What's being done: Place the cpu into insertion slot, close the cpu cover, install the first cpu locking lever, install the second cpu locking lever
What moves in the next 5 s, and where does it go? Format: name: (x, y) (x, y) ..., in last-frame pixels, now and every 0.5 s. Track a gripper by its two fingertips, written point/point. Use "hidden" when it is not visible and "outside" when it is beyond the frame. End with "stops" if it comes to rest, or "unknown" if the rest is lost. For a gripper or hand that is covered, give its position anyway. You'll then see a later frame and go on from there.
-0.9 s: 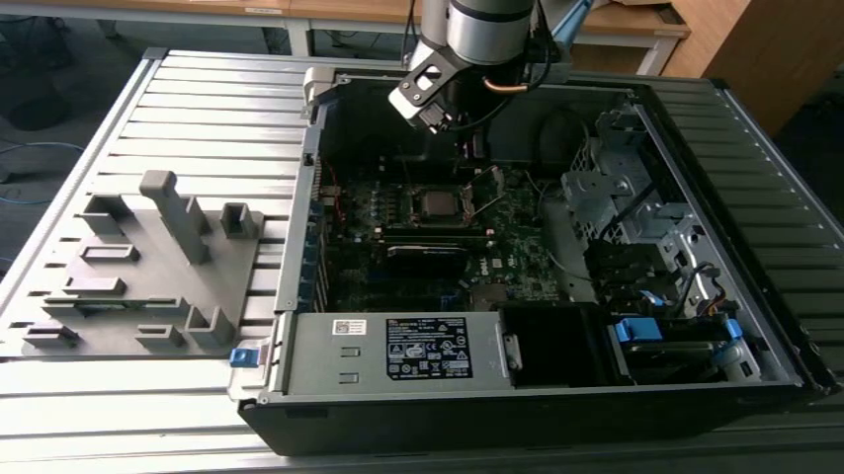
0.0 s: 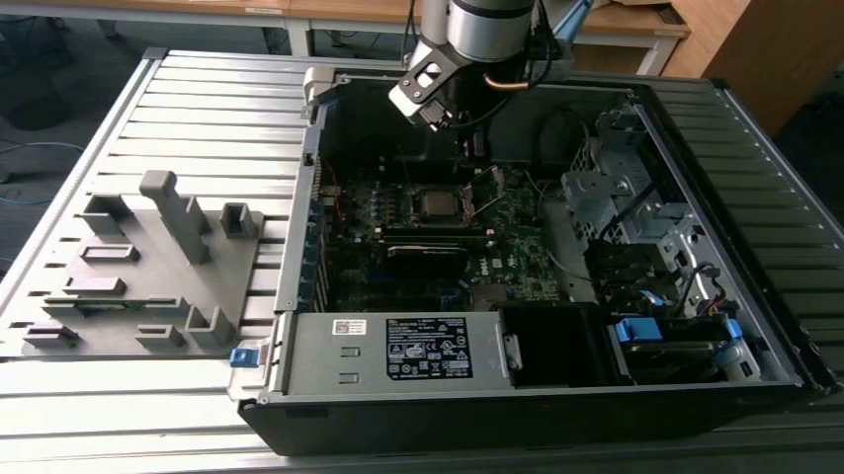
gripper: (467, 175)/(466, 174) (467, 173)/(467, 173) (467, 173)/(467, 173) (467, 173)/(467, 173) (469, 173)/(469, 173) (475, 173)/(475, 172) (483, 173)/(483, 172) (486, 172)/(486, 172) stops

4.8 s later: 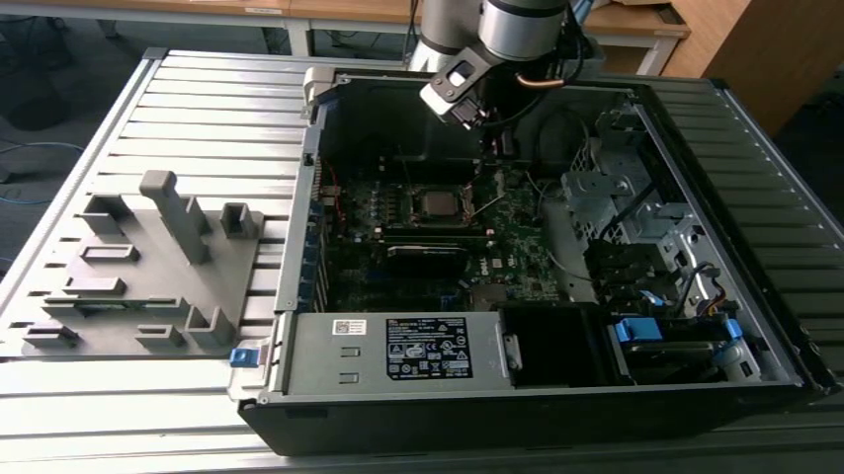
gripper: (489, 172)/(489, 172) (493, 172)/(493, 172) (500, 172)/(499, 172) (507, 172)/(507, 172) (515, 172)/(515, 171) stops

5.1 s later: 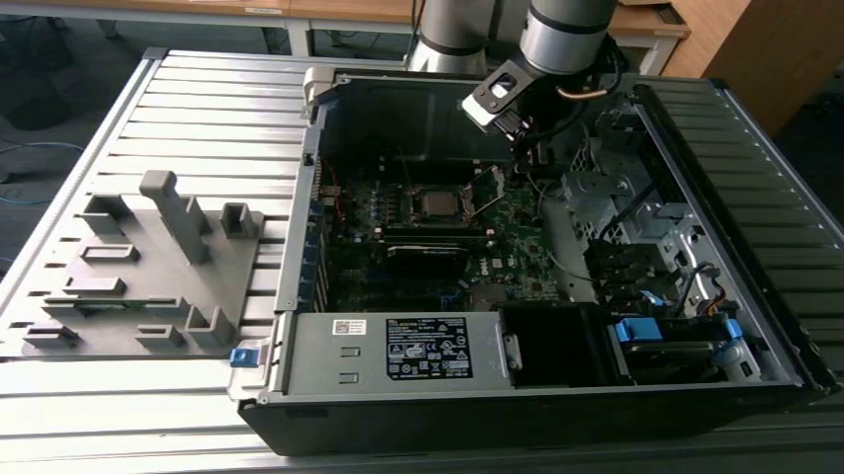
metal CPU socket cover: (488, 188) (488, 188) (488, 188) (488, 188) (488, 188) (487, 188) (485, 187) (480, 185) (476, 183) (470, 183) (460, 184)
gripper: (518, 178)/(518, 177) (517, 180)/(517, 180) (516, 183)/(516, 182) (516, 183)/(516, 182) (516, 183)/(516, 182) (516, 183)/(516, 182) (511, 183)/(511, 182) (504, 183)/(504, 183) (496, 183)/(496, 183) (487, 184)/(487, 183) (480, 184)/(480, 184)

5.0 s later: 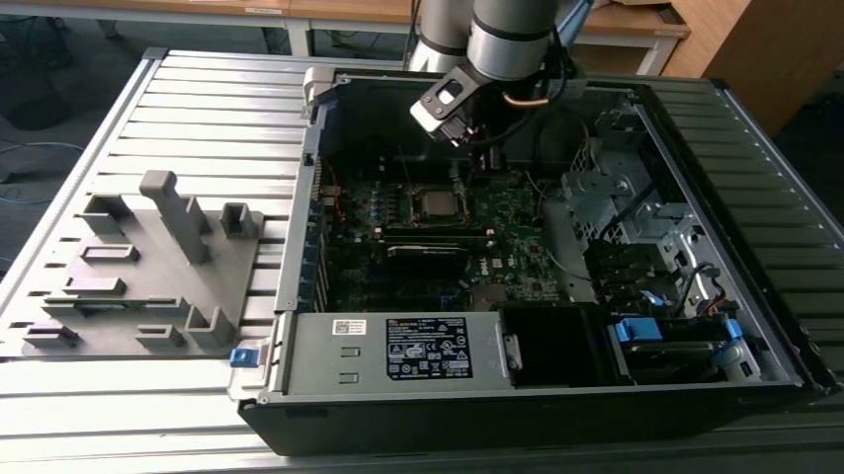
metal CPU socket cover: (460, 184) (443, 200) stops
gripper: (480, 184)/(480, 184) (475, 184)/(475, 184) (474, 184)/(474, 184) (474, 184)/(474, 184) (473, 185)/(473, 184) (467, 185)/(467, 185) (462, 186)/(462, 186) (459, 186)/(459, 186) (455, 187)/(454, 187) stops

